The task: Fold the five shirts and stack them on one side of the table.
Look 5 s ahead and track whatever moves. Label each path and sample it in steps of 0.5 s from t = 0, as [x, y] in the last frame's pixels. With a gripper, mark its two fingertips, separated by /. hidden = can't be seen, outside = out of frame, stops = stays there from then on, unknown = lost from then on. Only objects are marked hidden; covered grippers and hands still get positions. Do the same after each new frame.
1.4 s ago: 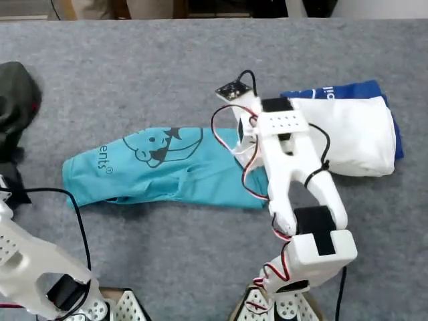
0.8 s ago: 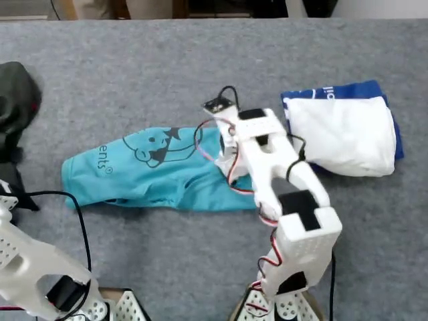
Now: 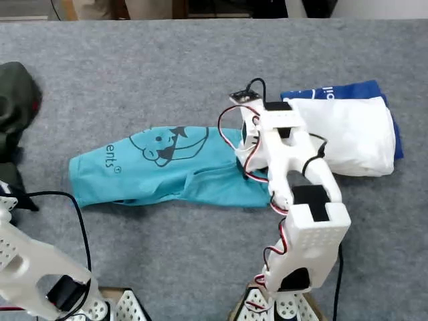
teal printed T-shirt: [175, 167] [149, 148] [123, 129] [66, 166] [29, 187] [63, 158] [125, 119] [131, 124] [123, 140] [121, 150] [144, 135]
left gripper: [39, 211]/[31, 209] [39, 211]/[31, 209] [39, 211]/[31, 209] outside outside outside [15, 221]/[3, 223] [28, 229]/[13, 230] [44, 240]/[25, 239] [64, 243]/[41, 240] [99, 216]/[74, 212]
right gripper: [245, 177]/[251, 173] [195, 131]/[201, 127] [144, 85]/[152, 80] [59, 99]/[66, 93] [21, 106]/[26, 100] [85, 88]/[90, 84] [186, 75]/[191, 71] [187, 75]/[193, 72] [164, 79]/[169, 75] [154, 83]/[160, 79] [200, 87]/[206, 85]

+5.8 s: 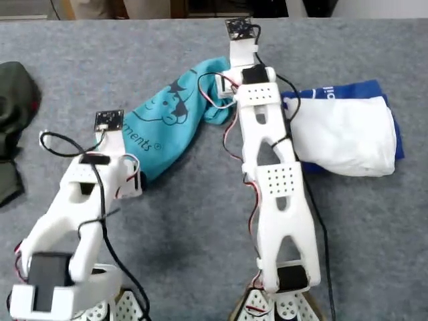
teal printed T-shirt: [157, 126] [160, 122] [154, 123] [136, 134] [131, 139] stops
left gripper: [139, 185]/[117, 179] [128, 167]/[123, 166] [102, 134]/[97, 136] [36, 148]/[32, 152] [31, 173]/[27, 177] [29, 168]/[25, 172] stops
right gripper: [229, 91]/[235, 90] [229, 91]/[235, 90] [230, 92]/[241, 89] [235, 90]/[257, 82] [210, 116]/[226, 102] [206, 127]/[211, 107] [198, 135]/[200, 115] [190, 142]/[190, 122] [185, 147]/[184, 128] [181, 153]/[179, 139] [181, 151]/[180, 143]

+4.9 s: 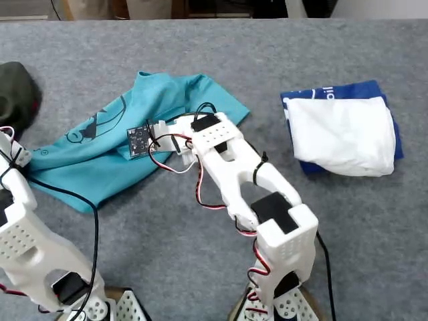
teal printed T-shirt: [131, 139] [131, 139] [131, 138] [139, 109] [147, 119] [155, 154] [164, 190] [167, 204] stops
left gripper: [29, 168]/[25, 172] [29, 168]/[25, 172] [29, 167]/[26, 171] [42, 105]/[38, 110] [58, 97]/[48, 102] [76, 124]/[56, 130] [95, 151]/[65, 157] [89, 154]/[58, 160] [47, 146]/[23, 150] [70, 142]/[47, 150] [78, 141]/[57, 152]
right gripper: [181, 151]/[180, 142] [181, 148]/[181, 144] [182, 121]/[183, 116] [236, 44]/[243, 39] [255, 34]/[268, 26] [251, 68]/[271, 57] [248, 101]/[273, 87] [233, 131]/[259, 117] [217, 134]/[237, 124] [219, 126]/[238, 118] [219, 126]/[238, 118]

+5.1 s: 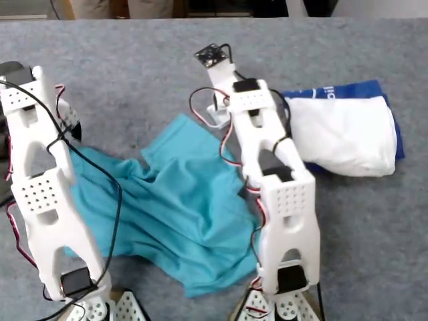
left gripper: [80, 141]/[59, 152] [78, 146]/[59, 154] [78, 148]/[63, 154] [76, 148]/[64, 153] [74, 149]/[66, 153] stops
right gripper: [219, 126]/[238, 118] [219, 126]/[238, 118] [219, 126]/[238, 118] [204, 126]/[223, 117] [190, 126]/[208, 115] [176, 126]/[193, 114] [177, 125]/[194, 113] [179, 128]/[195, 116] [180, 128]/[195, 115] [182, 127]/[198, 115] [184, 128]/[201, 117]

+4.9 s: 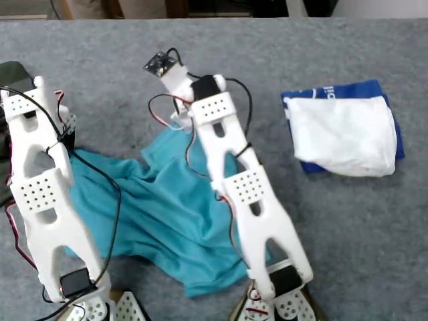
right gripper: [185, 128]/[202, 117] [181, 130]/[195, 116] [181, 131]/[193, 116] [182, 133]/[192, 118] [185, 136]/[195, 123] [190, 138]/[202, 127] [195, 141]/[209, 132] [205, 142]/[220, 134] [200, 154]/[216, 146] [202, 158]/[214, 151] [200, 154]/[210, 149]

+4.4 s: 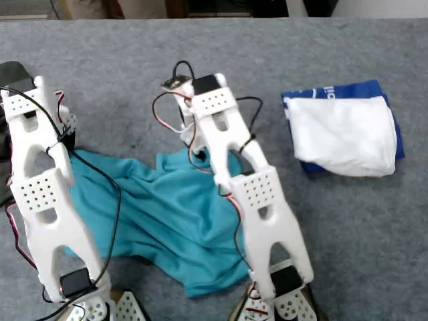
teal printed T-shirt: [168, 209] [168, 209] [168, 209] [168, 209] [168, 209] [168, 207] [167, 137] [197, 112] [204, 129] [185, 154] [171, 176]
left gripper: [72, 150]/[67, 152] [72, 150]/[67, 152] [72, 150]/[67, 152] [72, 150]/[67, 152] [72, 150]/[67, 152] [73, 148]/[68, 151] [47, 84]/[42, 88] [19, 84]/[14, 87] [32, 127]/[27, 131] [64, 164]/[59, 169] [80, 186]/[70, 192]
right gripper: [202, 159]/[215, 151] [201, 155]/[211, 149] [199, 151]/[207, 147] [199, 149]/[205, 146] [201, 149]/[206, 146] [193, 132]/[199, 130] [258, 38]/[269, 37] [335, 2]/[349, 1] [335, 7]/[349, 6] [269, 58]/[281, 57] [214, 124]/[224, 120]

